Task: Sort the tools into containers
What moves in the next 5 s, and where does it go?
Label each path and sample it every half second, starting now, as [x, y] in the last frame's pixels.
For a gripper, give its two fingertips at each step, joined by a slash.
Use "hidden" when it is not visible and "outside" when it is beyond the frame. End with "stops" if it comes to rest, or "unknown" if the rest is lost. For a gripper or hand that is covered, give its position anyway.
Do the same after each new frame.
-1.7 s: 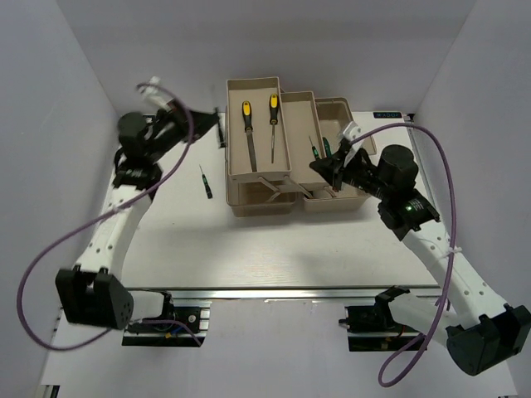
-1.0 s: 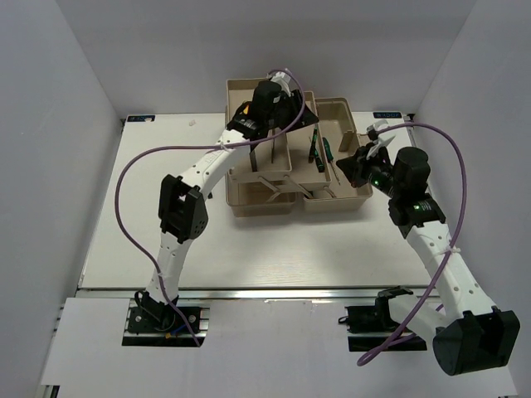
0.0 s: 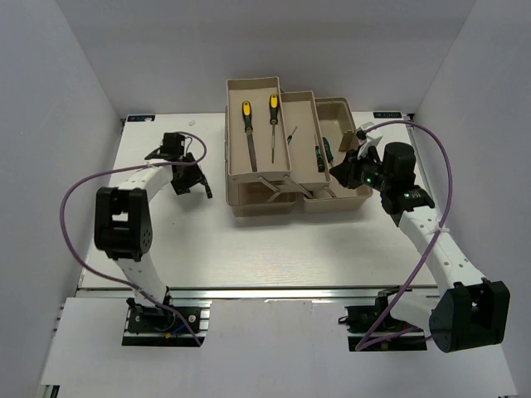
beige toolbox with translucent lid: [295, 151] [295, 151] [295, 151] [295, 151] [295, 151] [295, 151] [295, 151] [295, 151] [293, 156] [300, 156] [310, 153]
small green-black screwdriver: [206, 182] [206, 182] [200, 165] [198, 140] [242, 144] [285, 149] [304, 151] [304, 151] [311, 157] hidden hidden
robot's left gripper: [189, 190]/[202, 183] [203, 186]/[216, 181] [205, 186]/[205, 186] [201, 113]/[201, 113] [307, 129]/[308, 129] [302, 116]/[302, 116] [155, 160]/[170, 147] [186, 238]/[198, 224] [208, 237]/[215, 227] [237, 204]/[243, 196] [241, 180]/[247, 172]
robot's right gripper: [331, 170]/[334, 168] [332, 169]/[335, 168] [331, 170]/[340, 166] [326, 175]/[326, 175] [328, 175]/[328, 175] [320, 190]/[322, 182] [262, 243]/[253, 222] [252, 220]/[250, 205] [251, 209]/[251, 209] [250, 225]/[250, 206] [313, 163]/[313, 163]

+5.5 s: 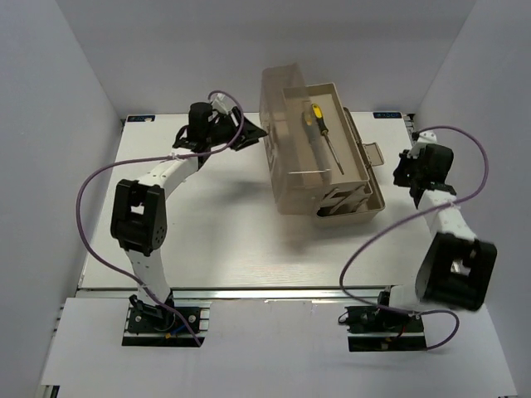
beige toolbox with translucent lid: [319, 151] [325, 152] [309, 157] [309, 157] [309, 157] [309, 157] [309, 157] [308, 156] [308, 153] stops
robot's left gripper: [259, 140]/[266, 134] [297, 145]/[305, 140] [256, 137]/[267, 132] [247, 143]/[260, 137] [257, 153]/[270, 147] [264, 154]/[276, 148] [266, 152]/[278, 145] [264, 152]/[277, 145] [263, 152]/[277, 144] [264, 149]/[279, 140] [259, 147]/[274, 137]
robot's right gripper: [395, 173]/[396, 173] [357, 190]/[361, 189] [349, 187]/[354, 186] [360, 187]/[363, 187] [349, 162]/[352, 162] [346, 169]/[348, 169] [339, 172]/[339, 172] [339, 172]/[339, 173] [340, 168]/[340, 169] [341, 164]/[341, 165] [342, 160]/[342, 160]

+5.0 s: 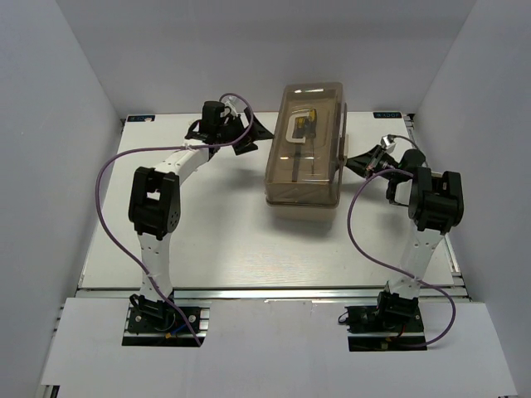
robot's left gripper: [259, 147]/[274, 137] [253, 152]/[268, 141] [257, 148]/[271, 138] [264, 143]/[277, 133] [269, 137]/[282, 127] [273, 138]/[286, 128] stops

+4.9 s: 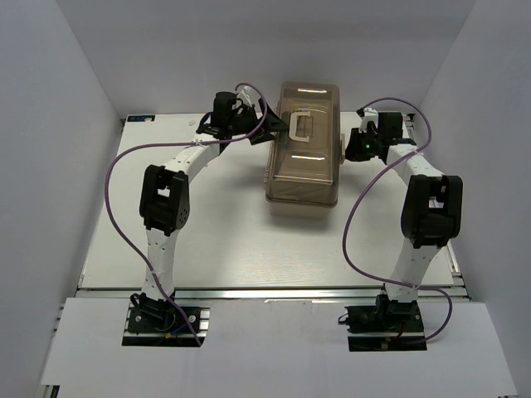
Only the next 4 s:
beige toolbox with translucent lid: [304, 148] [303, 148] [302, 148] [302, 149] [304, 149] [306, 150] [327, 160] [348, 177] [348, 177]
robot's left gripper: [276, 137]/[289, 128] [276, 137]/[288, 127] [275, 136]/[288, 127] [276, 136]/[288, 127] [277, 136]/[290, 127] [278, 137]/[290, 128] [298, 138]/[310, 131] [311, 152]/[323, 145] [245, 110]/[264, 107]
robot's right gripper: [341, 156]/[343, 156] [342, 152]/[344, 152] [337, 142]/[338, 141] [343, 134]/[343, 134] [356, 158]/[356, 158] [340, 157]/[340, 157] [383, 157]/[408, 158] [378, 155]/[400, 150] [351, 125]/[375, 116]

